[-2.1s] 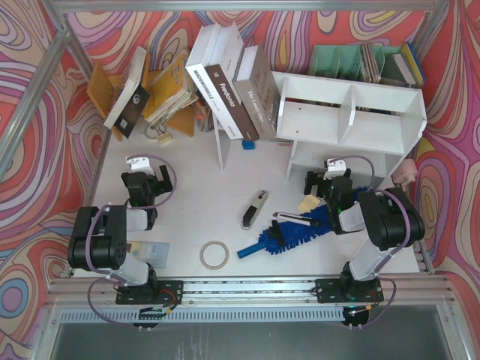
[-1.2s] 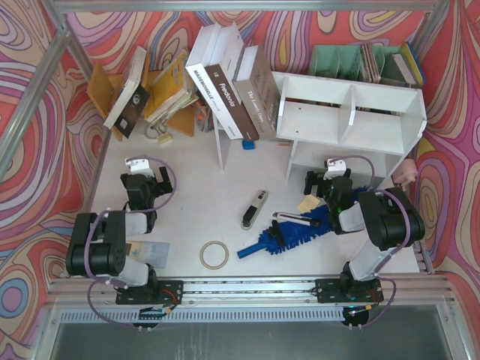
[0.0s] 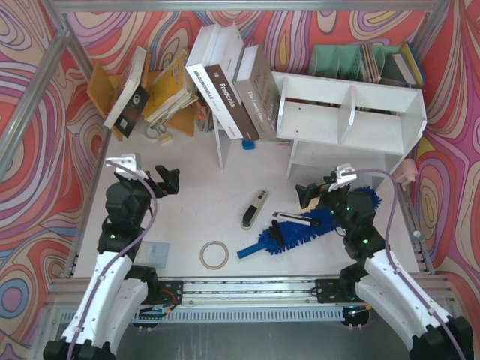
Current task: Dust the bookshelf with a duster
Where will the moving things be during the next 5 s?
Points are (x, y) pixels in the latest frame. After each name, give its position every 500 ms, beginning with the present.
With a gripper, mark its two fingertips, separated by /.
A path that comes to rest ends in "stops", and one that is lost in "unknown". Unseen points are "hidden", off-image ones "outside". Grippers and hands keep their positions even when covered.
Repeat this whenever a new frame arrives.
black clip: (277, 232) (277, 232) (277, 232) (277, 232) (277, 232) (277, 232) (277, 232) (277, 232) (276, 232) (271, 230) (266, 225)
robot's left gripper: (152, 171)/(177, 169) (136, 190)/(159, 179) (134, 192)/(159, 180) (132, 197)/(157, 184) (133, 201)/(157, 186) (136, 205)/(160, 191) stops
robot's right gripper: (297, 184)/(321, 176) (299, 185)/(321, 187) (270, 192)/(293, 189) (263, 220)/(282, 216) (267, 233)/(279, 230) (264, 231)/(275, 228) (265, 230)/(273, 227) (266, 230)/(272, 228) (268, 230)/(272, 229) (270, 225)/(271, 225) (267, 218)/(269, 218)

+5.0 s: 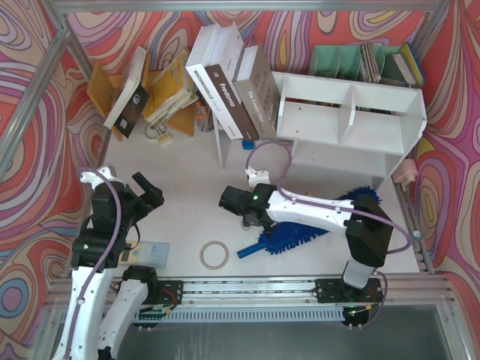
black clip: (265, 224) (261, 227) (262, 227) (262, 227) (262, 227) (262, 227) (261, 228) (260, 230) stops
robot's right gripper: (266, 218)/(268, 217) (263, 219)/(265, 219) (266, 217)/(276, 218) (295, 215)/(308, 225) (296, 213)/(307, 227) (299, 213)/(307, 227) (304, 216)/(308, 223) (307, 215)/(312, 224) (309, 215)/(313, 223) (310, 212)/(313, 217) (308, 207)/(311, 212)

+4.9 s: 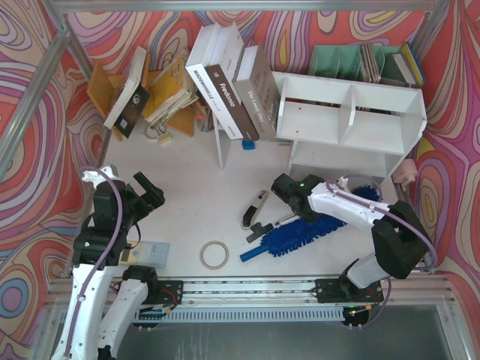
black and white box cutter: (297, 214) (287, 213) (255, 209) (228, 210) (212, 217) (212, 221) stops
robot's left gripper: (137, 206)/(160, 191) (137, 206)/(160, 191) (137, 206)/(160, 191) (136, 206)/(160, 191) (136, 206)/(160, 191) (137, 206)/(160, 191) (138, 206)/(161, 191) (156, 196)/(183, 186) (192, 189)/(221, 189) (203, 190)/(232, 191) (211, 190)/(239, 193)
robot's right gripper: (309, 208)/(312, 213) (298, 204)/(301, 210) (265, 198)/(268, 203) (232, 196)/(236, 200) (217, 206)/(222, 209) (213, 197)/(228, 206) (250, 198)/(267, 211) (300, 215)/(316, 230) (308, 220)/(322, 235) (307, 220)/(318, 232) (314, 220)/(316, 224)

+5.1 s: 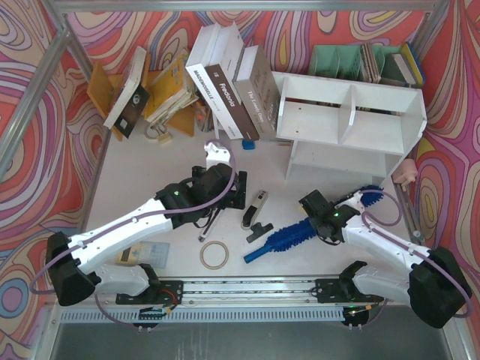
blue duster: (317, 223) (323, 219) (327, 209) (331, 206) (332, 203) (332, 200) (332, 198) (330, 199) (329, 202) (326, 200) (321, 192)
robot's left gripper: (214, 190)/(242, 194) (235, 195)/(260, 209) (247, 202)/(269, 220) (250, 197)/(273, 215) (250, 206)/(270, 226) (254, 211)/(268, 229) (266, 217)/(275, 230) (272, 227)/(276, 233) (272, 231)/(276, 237) (267, 247)/(271, 255) (255, 250)/(261, 257)
robot's right gripper: (315, 221)/(318, 224) (322, 217)/(324, 221) (325, 206)/(327, 209) (329, 201)/(331, 205) (331, 196)/(332, 199) (330, 195)/(331, 198) (329, 195)/(331, 198) (330, 196)/(331, 199) (330, 196)/(331, 201) (345, 179)/(352, 195) (367, 154)/(381, 167)

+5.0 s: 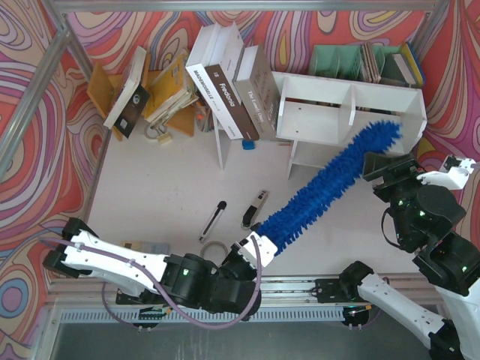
blue duster: (321, 192) (292, 144) (265, 119) (272, 131) (275, 134) (272, 133) (270, 135) (271, 136) (259, 120) (274, 134) (264, 125)
robot's left gripper: (254, 250)/(261, 256) (243, 227)/(251, 232) (229, 208)/(239, 211) (240, 206)/(249, 208) (245, 209)/(254, 211) (238, 204)/(247, 207) (238, 207)/(247, 210) (240, 210)/(249, 213) (223, 200)/(232, 202) (248, 210)/(256, 213) (228, 195)/(237, 197)
robot's right gripper: (368, 154)/(382, 166) (351, 164)/(367, 174) (325, 179)/(345, 185) (320, 186)/(340, 191) (318, 191)/(337, 196) (310, 170)/(331, 174) (330, 173)/(355, 176) (340, 173)/(365, 178) stops

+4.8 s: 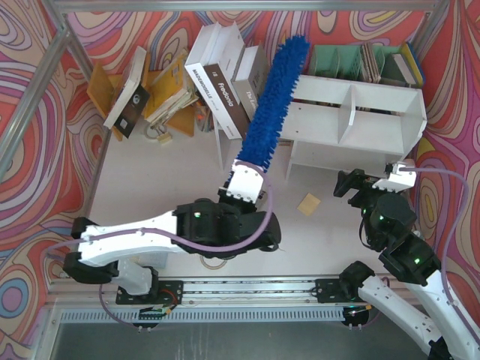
blue duster: (266, 124) (261, 127) (267, 128) (261, 118) (270, 131) (261, 110) (264, 116) (268, 127) (265, 117) (266, 113) (267, 119)
robot's left gripper: (235, 200)/(244, 203) (229, 201)/(238, 204) (236, 201)/(245, 203) (228, 193)/(237, 196) (240, 203)/(249, 206) (223, 185)/(232, 187) (231, 194)/(239, 197) (229, 201)/(237, 205) (216, 191)/(223, 196) (197, 163)/(204, 169) (188, 145)/(192, 152)

